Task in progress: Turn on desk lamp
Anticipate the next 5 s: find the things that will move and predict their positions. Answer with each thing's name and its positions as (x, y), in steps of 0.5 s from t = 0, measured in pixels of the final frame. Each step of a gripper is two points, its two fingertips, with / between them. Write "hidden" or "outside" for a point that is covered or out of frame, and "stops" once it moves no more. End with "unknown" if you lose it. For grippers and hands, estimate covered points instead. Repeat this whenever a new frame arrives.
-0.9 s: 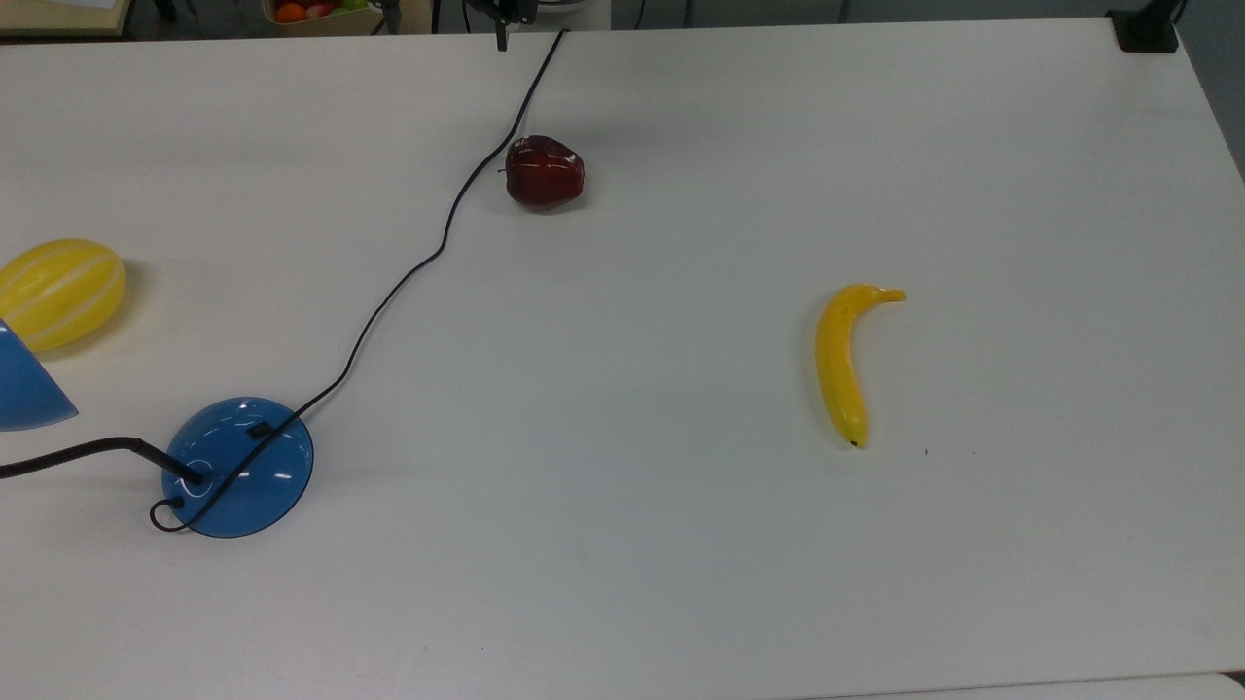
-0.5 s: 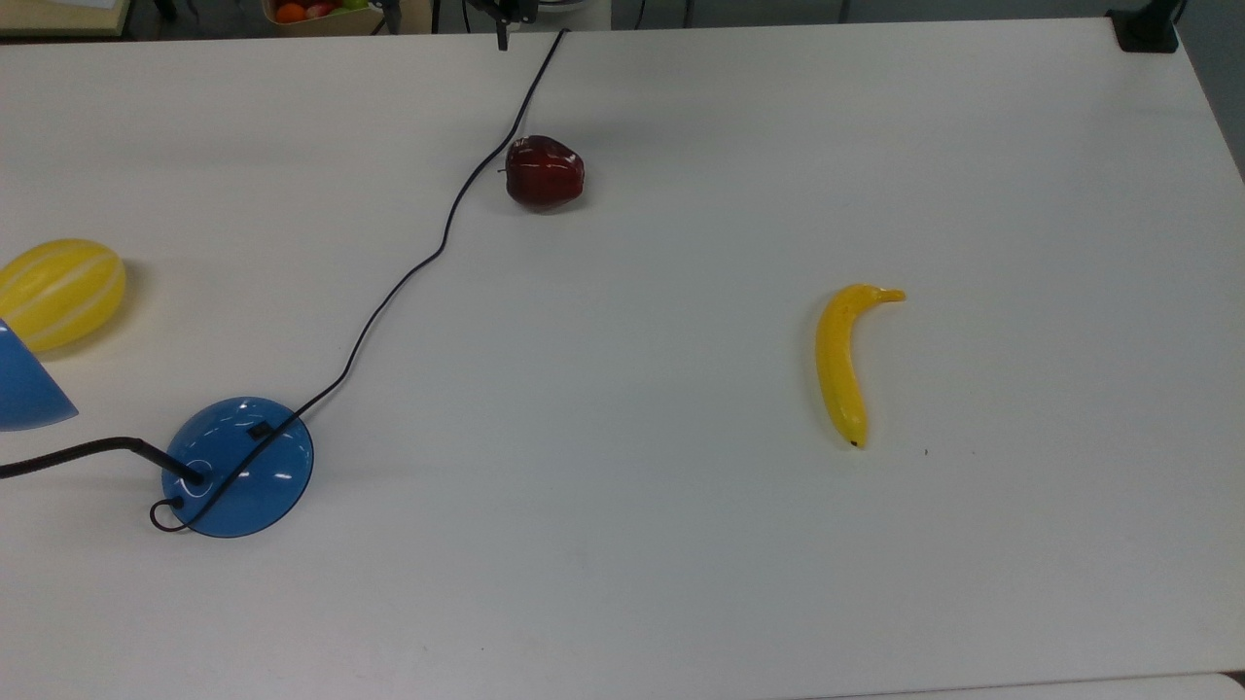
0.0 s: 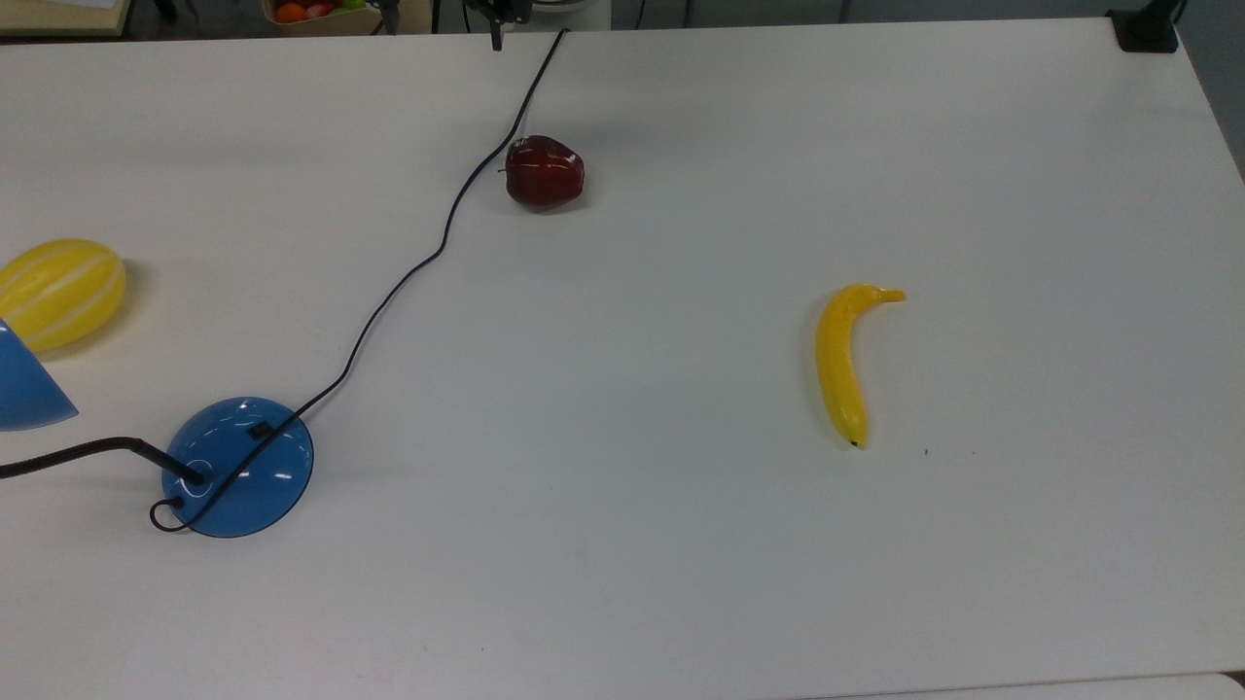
gripper: (396, 29)/(491, 42) (441, 45)/(461, 47) (443, 72)/(443, 72) (395, 181)/(396, 182) (302, 285)/(302, 286) (234, 355)/(235, 356) (219, 392)/(219, 392) (226, 400)/(227, 401) (236, 427)/(237, 427) (241, 430)/(241, 431) (253, 436)/(254, 437)

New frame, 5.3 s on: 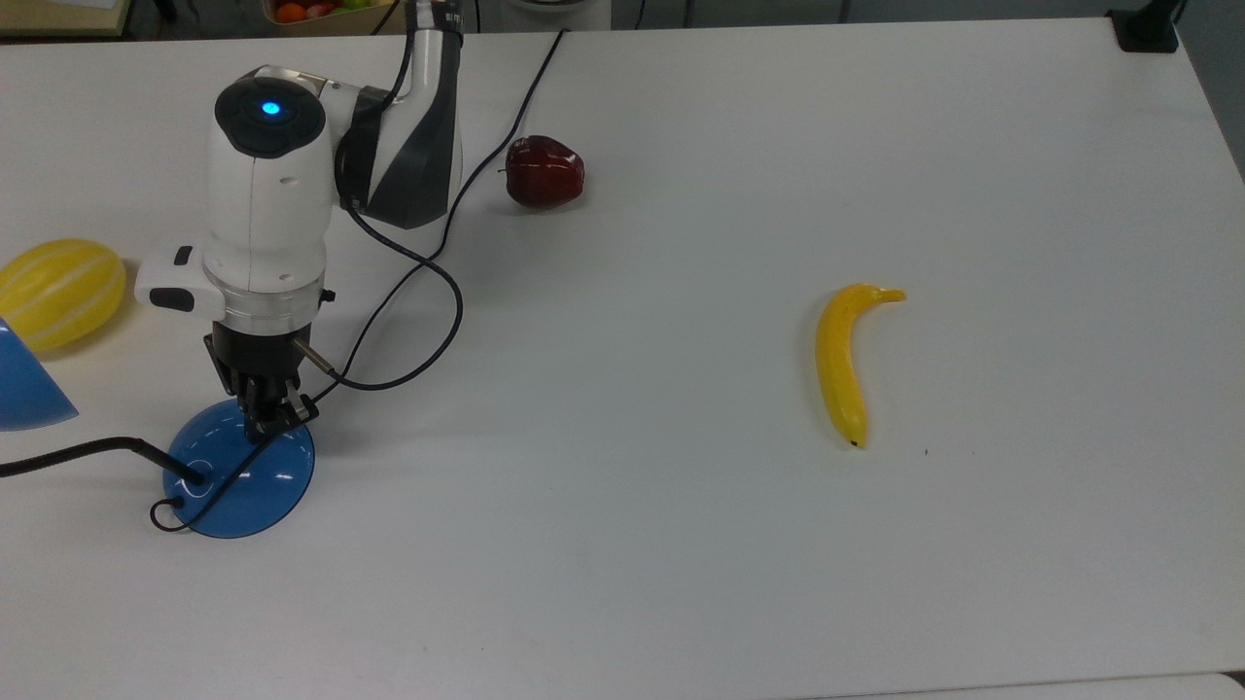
blue desk lamp: (196, 455) (196, 455) (195, 456) (188, 460) (183, 463) (173, 464) stops
gripper: (259, 438)/(259, 439) (261, 441)/(262, 442) (260, 442)/(260, 442) (247, 443)/(247, 443) (243, 444)/(243, 445) (225, 439)/(225, 440) (217, 437)/(217, 438) (197, 431)/(197, 432) (176, 425)/(176, 425) (311, 325)/(315, 328) (406, 102)/(468, 116)

